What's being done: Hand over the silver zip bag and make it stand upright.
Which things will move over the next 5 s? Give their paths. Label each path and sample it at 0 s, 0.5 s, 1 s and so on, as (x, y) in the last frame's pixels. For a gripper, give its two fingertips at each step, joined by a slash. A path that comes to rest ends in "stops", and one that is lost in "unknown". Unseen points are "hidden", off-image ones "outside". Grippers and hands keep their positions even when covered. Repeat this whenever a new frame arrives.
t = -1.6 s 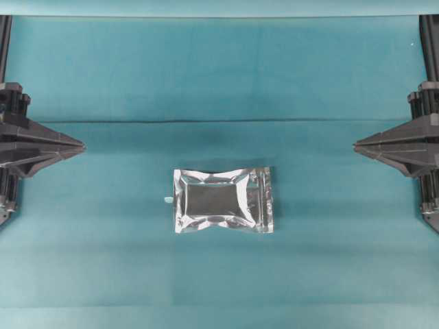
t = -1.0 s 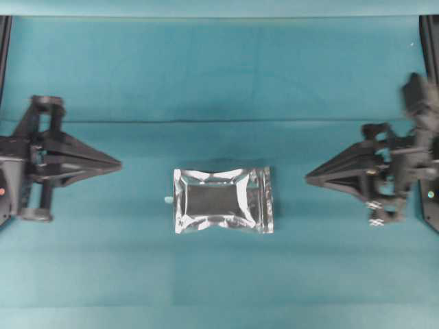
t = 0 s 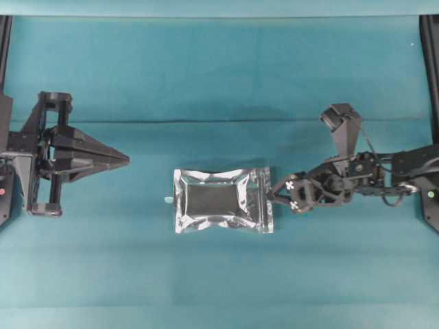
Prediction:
silver zip bag: (223, 200) (222, 200) (222, 200) (216, 201) (225, 197) (226, 191) (227, 186) (226, 182) (224, 184) stops
left gripper: (130, 158)/(130, 161) (129, 158)/(129, 161) (129, 158)/(129, 160) (128, 158)/(128, 160) (127, 158)/(127, 160) (117, 157)/(117, 160) (107, 157)/(107, 159) (103, 156)/(103, 159) (104, 154)/(104, 166) (108, 151)/(106, 183) (137, 153)/(135, 190)
right gripper: (268, 193)/(268, 197) (254, 196)/(255, 200) (241, 199)/(242, 204) (237, 198)/(237, 201) (237, 190)/(238, 193) (234, 185)/(235, 188) (231, 180)/(231, 183) (228, 176)/(228, 180) (226, 179)/(226, 182) (225, 183)/(225, 186) (224, 184)/(224, 187)

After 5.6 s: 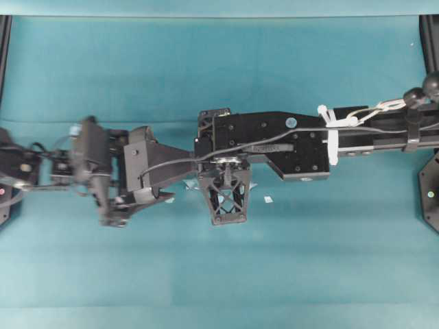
left gripper: (176, 158)/(174, 195) (197, 161)/(197, 199) (210, 164)/(212, 202) (215, 169)/(220, 197) (215, 173)/(223, 193) (215, 174)/(223, 193) (214, 175)/(223, 195) stops
right gripper: (224, 184)/(224, 187) (224, 184)/(224, 187) (224, 183)/(224, 187) (223, 183)/(223, 186) (223, 182)/(223, 186) (223, 178)/(222, 188) (222, 159)/(220, 198) (229, 150)/(223, 194) (254, 148)/(248, 192) (271, 148)/(266, 192) (283, 149)/(279, 192)

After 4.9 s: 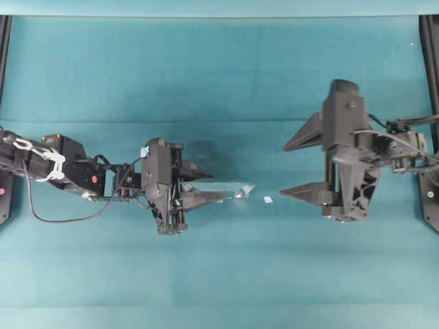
right gripper: (283, 149)/(279, 192) (287, 149)/(283, 193) (288, 150)/(285, 193) (288, 151)/(285, 193) stops

